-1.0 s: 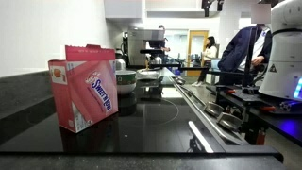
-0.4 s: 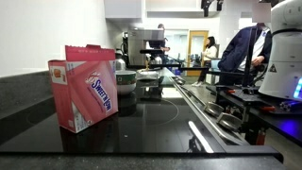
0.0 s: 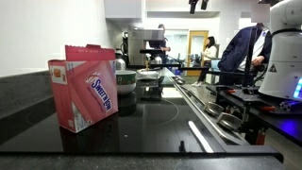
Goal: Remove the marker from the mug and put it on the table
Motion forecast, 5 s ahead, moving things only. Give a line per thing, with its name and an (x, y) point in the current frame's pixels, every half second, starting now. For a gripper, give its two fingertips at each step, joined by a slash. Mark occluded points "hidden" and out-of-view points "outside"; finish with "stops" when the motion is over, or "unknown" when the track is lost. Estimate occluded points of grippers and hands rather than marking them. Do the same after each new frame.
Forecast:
green and white marker: hidden hidden hidden hidden hidden hidden hidden hidden hidden (128, 64) (144, 57)
gripper: (192, 13)/(202, 9) (174, 26)/(181, 23) (157, 42)/(160, 41) (141, 55)/(140, 55) (137, 56)/(136, 56) (134, 63)/(132, 64) (127, 67)/(124, 68) (121, 76)/(117, 77) (116, 80)/(115, 80) (121, 62)/(119, 62) (141, 56)/(140, 56)

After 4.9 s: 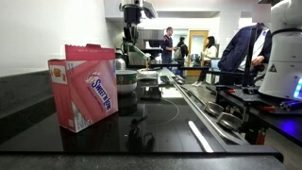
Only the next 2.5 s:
green and white marker: (140, 53) (154, 68) (162, 80) (160, 85) stops
gripper: (133, 52)/(131, 52) (156, 70)/(155, 71) (157, 83)/(157, 84) (156, 84)/(155, 86) (151, 76)/(149, 80) (145, 60)/(144, 63)

